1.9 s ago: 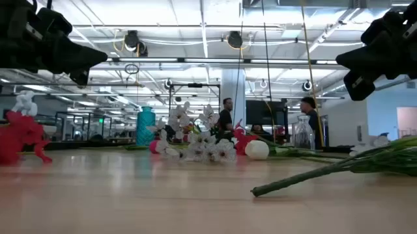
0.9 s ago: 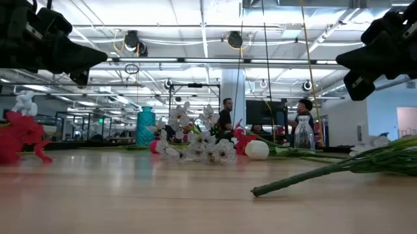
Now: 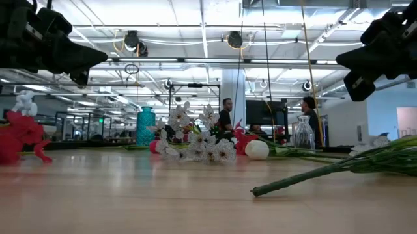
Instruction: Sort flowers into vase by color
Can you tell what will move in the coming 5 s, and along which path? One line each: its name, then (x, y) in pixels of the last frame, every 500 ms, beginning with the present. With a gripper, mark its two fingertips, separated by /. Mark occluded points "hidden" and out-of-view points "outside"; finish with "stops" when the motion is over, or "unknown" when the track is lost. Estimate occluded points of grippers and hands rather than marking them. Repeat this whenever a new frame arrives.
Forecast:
white tulip: (276, 151) (276, 151) (276, 151) (276, 151) (272, 144) (275, 91) (284, 52) (289, 57) (292, 73) (295, 90) (290, 92)
robot's right gripper: (336, 62)/(336, 62) (291, 45)/(291, 45) (264, 79)/(263, 79) (283, 134)/(271, 131) (290, 157)/(284, 156) (273, 90)/(273, 90) (278, 40)/(278, 40) (283, 49)/(283, 49) (287, 77)/(288, 77) (296, 85)/(301, 87) (332, 58)/(340, 62)

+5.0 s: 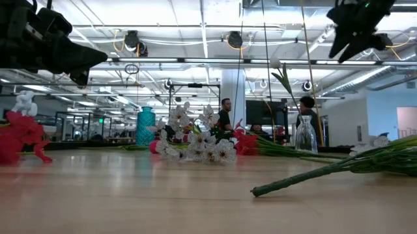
robot's left gripper: (106, 59)/(105, 58) (106, 59)/(105, 58) (109, 51)/(108, 49) (112, 49)/(112, 48) (137, 45)/(137, 45) (167, 48)/(167, 48) (172, 75)/(174, 71) (145, 93)/(144, 94) (136, 118)/(125, 119) (143, 139)/(130, 141) (147, 149)/(135, 151)
robot's right gripper: (332, 58)/(340, 62) (361, 57)/(361, 57) (329, 80)/(329, 80) (352, 84)/(352, 84) (352, 91)/(352, 91) (381, 125)/(381, 125) (365, 119)/(365, 119) (348, 111)/(348, 111) (319, 99)/(319, 99) stops

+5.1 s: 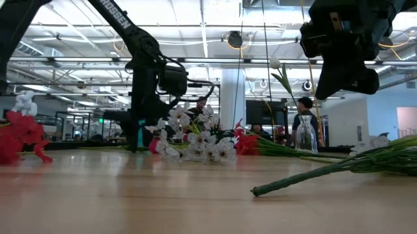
dark pink tulip: (136, 148) (137, 123) (151, 80) (155, 47) (157, 39) (156, 43) (155, 51) (153, 59) (152, 74) (150, 83) (149, 89)
robot's left gripper: (141, 151)/(129, 152) (125, 144)/(125, 143) (184, 39)/(184, 39) (165, 11)/(165, 11) (162, 25)/(162, 25) (161, 22)/(161, 22) (158, 23)/(158, 23) (158, 36)/(158, 36) (157, 56)/(157, 56) (154, 66)/(155, 65) (144, 66)/(149, 63)
robot's right gripper: (319, 99)/(319, 99) (319, 99)/(319, 99) (319, 99)/(319, 99) (314, 99)/(314, 99) (314, 99)/(314, 99) (314, 99)/(314, 99) (314, 99)/(314, 99) (314, 99)/(314, 99) (309, 95)/(309, 95) stops

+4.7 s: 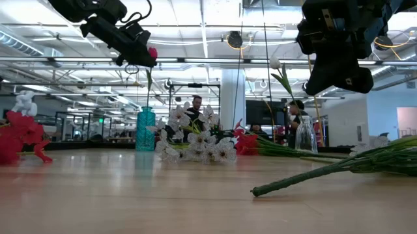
robot's left gripper: (153, 66)/(156, 64) (138, 66)/(143, 63) (130, 53)/(134, 48) (138, 53)/(142, 47) (139, 80)/(140, 76) (48, 101)/(18, 95) outside outside outside outside (99, 10)/(97, 9)
robot's right gripper: (309, 94)/(309, 94) (308, 94)/(308, 94) (308, 94)/(308, 94) (304, 95)/(304, 95) (304, 96)/(304, 96) (304, 96)/(304, 96) (295, 90)/(295, 90) stops

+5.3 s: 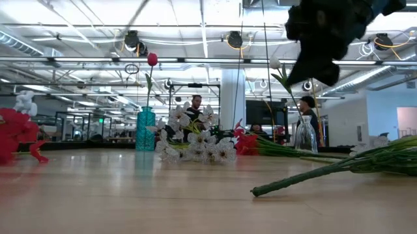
peach tulip: (136, 16) (185, 31) (201, 25) (204, 24) (204, 24) (205, 25) (204, 24) (204, 23) (206, 24) (204, 24) (219, 19)
robot's right gripper: (285, 83)/(285, 83) outside outside outside outside outside outside outside outside outside outside

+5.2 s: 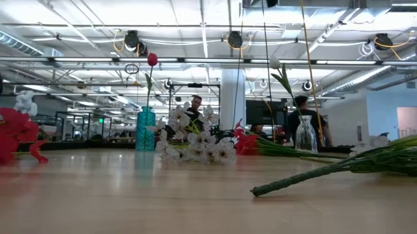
peach tulip: (229, 16) (292, 31) (293, 42) (293, 52) (294, 63) (295, 74) (296, 86) stops
robot's left gripper: outside outside outside (158, 4)/outside (158, 5)/outside (159, 5)/outside (158, 9)/(159, 2) (162, 18)/(164, 12) (202, 39)/(203, 34) (282, 47)/(282, 45) (333, 102)/(331, 106)
robot's right gripper: outside (283, 12)/(283, 12) (313, 33)/(313, 33) (298, 49)/(298, 49) (289, 66)/(289, 66) (292, 83)/(292, 83) (295, 86)/(299, 88) (321, 72)/(327, 75) (339, 74)/(339, 74) (345, 66)/(345, 66) (347, 63)/(347, 63)

